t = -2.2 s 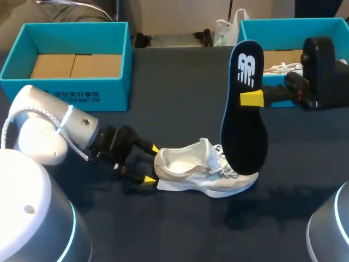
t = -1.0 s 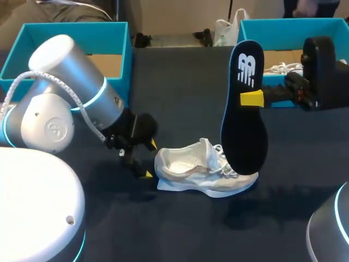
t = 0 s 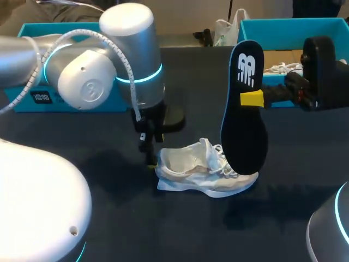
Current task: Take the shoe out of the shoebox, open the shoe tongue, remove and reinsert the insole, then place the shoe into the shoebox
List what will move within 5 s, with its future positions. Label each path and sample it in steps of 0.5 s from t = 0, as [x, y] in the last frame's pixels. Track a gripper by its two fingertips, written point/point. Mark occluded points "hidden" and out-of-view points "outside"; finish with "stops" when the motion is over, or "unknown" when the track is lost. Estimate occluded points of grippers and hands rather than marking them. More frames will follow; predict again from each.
white sneaker: [203, 171] [203, 171] [203, 171] [203, 171] [203, 171] [203, 171] [200, 168] [190, 168] [181, 168] [177, 175] [179, 179]
robot's left gripper: [159, 143]/[155, 166] [175, 133]/[170, 158] [191, 136]/[188, 159] [190, 147]/[189, 163] [191, 153]/[191, 161] [193, 156]/[193, 157] [193, 147]/[192, 148] [190, 142]/[189, 143] [187, 147]/[185, 147] [186, 157]/[184, 157] [189, 162]/[187, 162]

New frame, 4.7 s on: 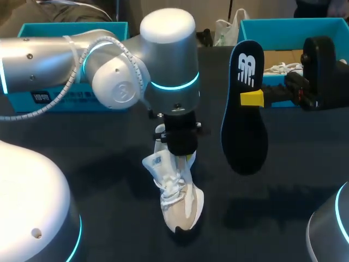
white sneaker: [176, 178] [182, 179] [188, 179] stops
black and blue insole: [244, 109] [244, 109] [244, 109] [244, 109] [244, 109] [244, 109] [244, 109] [244, 109] [245, 109] [251, 96] [249, 89]
robot's left gripper: [186, 159]/[184, 160] [193, 162]/[191, 162] [199, 163]/[197, 163] [213, 157]/[195, 158] [220, 123]/[192, 134] [214, 103]/[189, 121] [215, 83]/[195, 105] [208, 80]/[194, 104] [203, 64]/[195, 88] [197, 64]/[192, 89] [197, 63]/[191, 88]
robot's right gripper: [241, 101]/[240, 100] [241, 101]/[240, 100] [241, 101]/[240, 100] [241, 101]/[240, 100] [241, 101]/[240, 100] [241, 101]/[240, 100] [241, 101]/[240, 100] [241, 101]/[240, 100] [241, 100]/[241, 100] [247, 81]/[247, 81] [243, 75]/[243, 75]

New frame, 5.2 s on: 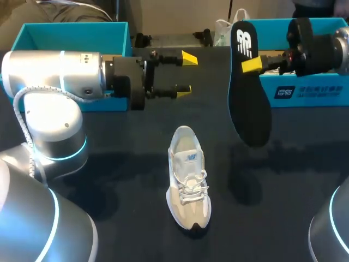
black and blue insole: [248, 86] [245, 82] [238, 77] [230, 75] [224, 76] [223, 78] [224, 78] [224, 78] [224, 76] [222, 73] [201, 80]
robot's left gripper: [197, 63]/[191, 88] [197, 63]/[191, 88] [197, 62]/[191, 88] [198, 62]/[193, 88] [206, 59]/[201, 86] [216, 62]/[212, 83] [221, 67]/[218, 78] [222, 69]/[220, 74] [223, 71]/[222, 72] [221, 69]/[220, 70] [199, 75]/[198, 77]
robot's right gripper: [242, 68]/[242, 68] [240, 65]/[239, 65] [230, 59]/[230, 60] [223, 58]/[223, 59] [219, 59]/[219, 60] [220, 59]/[220, 60] [220, 59]/[220, 60] [220, 59]/[220, 60] [220, 59]/[220, 60] [221, 53]/[222, 63] [228, 51]/[228, 78]

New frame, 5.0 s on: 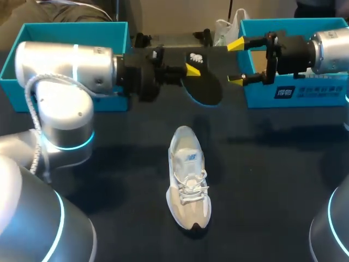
black and blue insole: [201, 80] [181, 79] [180, 71] [180, 65] [178, 70] [174, 75] [175, 82] [176, 88] [178, 92] [180, 96] [180, 97]
robot's left gripper: [199, 75]/[198, 77] [178, 75]/[178, 77] [176, 73]/[176, 75] [177, 67]/[176, 69] [173, 74]/[172, 75] [173, 74]/[173, 74] [174, 79]/[174, 78] [175, 81]/[176, 81] [178, 86]/[178, 85] stops
robot's right gripper: [228, 51]/[228, 78] [231, 50]/[231, 76] [231, 50]/[231, 76] [231, 50]/[231, 76] [231, 50]/[231, 76] [231, 50]/[231, 76] [231, 50]/[231, 76] [231, 50]/[231, 76] [231, 50]/[231, 77] [228, 52]/[235, 76] [215, 42]/[232, 66]

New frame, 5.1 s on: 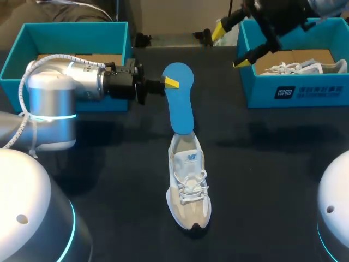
black and blue insole: [180, 97] [180, 97] [180, 97] [180, 97] [180, 97] [180, 97] [180, 97] [180, 97] [180, 97] [180, 97] [174, 91]
robot's left gripper: [178, 87]/[178, 86] [178, 87]/[178, 86] [178, 87]/[178, 86] [178, 87]/[178, 86] [178, 87]/[178, 86] [178, 87]/[178, 86] [178, 87]/[178, 86] [178, 87]/[178, 86] [178, 87]/[178, 86] [178, 87]/[178, 86] [173, 82]/[173, 81]
robot's right gripper: [213, 41]/[232, 64] [196, 47]/[224, 63] [181, 55]/[214, 68] [167, 51]/[201, 60] [159, 59]/[194, 63] [164, 46]/[199, 56] [180, 42]/[211, 61] [188, 52]/[213, 74] [194, 56]/[210, 81] [200, 59]/[209, 86] [202, 62]/[209, 89]

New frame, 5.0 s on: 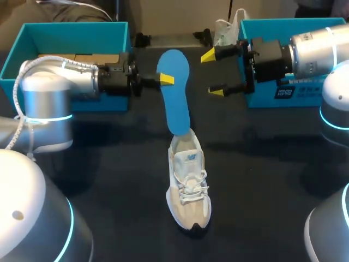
black and blue insole: [174, 91] [166, 76] [163, 69] [160, 64] [157, 65] [158, 71] [159, 75] [161, 79] [165, 86] [167, 88] [170, 88]
robot's left gripper: [173, 82]/[173, 81] [165, 74]/[165, 74] [164, 73]/[164, 73] [159, 68]/[159, 69] [157, 72]/[157, 74] [158, 73]/[158, 75] [157, 73]/[157, 75] [159, 75]/[159, 77] [163, 80]/[163, 82] [166, 83]/[166, 84] [169, 84]/[169, 86]
robot's right gripper: [202, 62]/[209, 89] [201, 62]/[209, 89] [202, 62]/[209, 89] [201, 62]/[208, 88] [202, 62]/[209, 88] [201, 62]/[209, 88] [201, 62]/[208, 88] [197, 66]/[205, 92] [182, 76]/[191, 100] [179, 79]/[188, 102] [170, 88]/[177, 105]

